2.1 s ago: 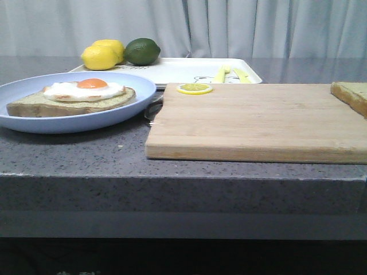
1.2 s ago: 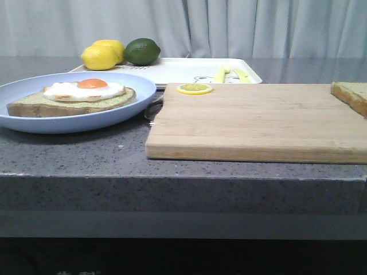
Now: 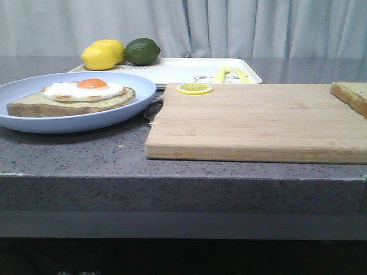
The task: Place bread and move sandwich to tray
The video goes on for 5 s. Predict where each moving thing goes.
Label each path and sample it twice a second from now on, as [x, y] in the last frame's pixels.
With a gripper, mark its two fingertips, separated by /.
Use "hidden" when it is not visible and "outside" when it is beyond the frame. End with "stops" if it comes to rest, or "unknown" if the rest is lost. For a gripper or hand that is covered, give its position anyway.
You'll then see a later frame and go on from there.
plain bread slice: [356, 96] [356, 96] [356, 96] [356, 96] [356, 96] [356, 96] [355, 96] [354, 96] [349, 81] [232, 20] [88, 29]

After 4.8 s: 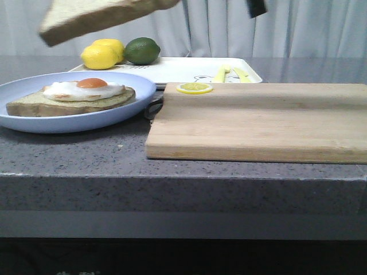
plain bread slice: [106, 11] [64, 53] [69, 76] [66, 80] [66, 80] [66, 80] [66, 80] [66, 80] [66, 80] [66, 80] [62, 80]
robot's left gripper: outside outside outside outside outside outside outside outside outside outside/[21, 89] outside/[25, 104]
robot's right gripper: outside [109, 27]/[113, 36] [114, 56]/[121, 67] [133, 47]/[148, 75] outside/[301, 9] outside outside outside outside stops

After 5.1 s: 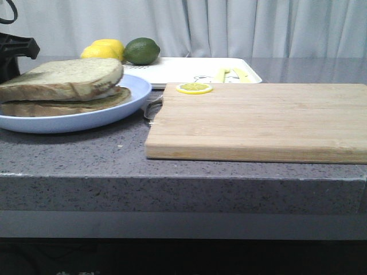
plain bread slice: [61, 80] [69, 72] [80, 26] [127, 14] [157, 38] [160, 51] stops
blue plate: [68, 102] [73, 95] [84, 47] [130, 32] [160, 53] [161, 67] stops
toast with fried egg: [67, 100] [72, 92] [84, 44] [131, 31] [161, 53] [162, 63] stops
robot's left gripper: [3, 104]/[21, 104] [11, 90]/[14, 89] [0, 37]/[2, 36] [98, 26]/[99, 25] [123, 58]/[124, 57] [120, 67]/[128, 61] [119, 9]/[122, 7] outside outside outside outside

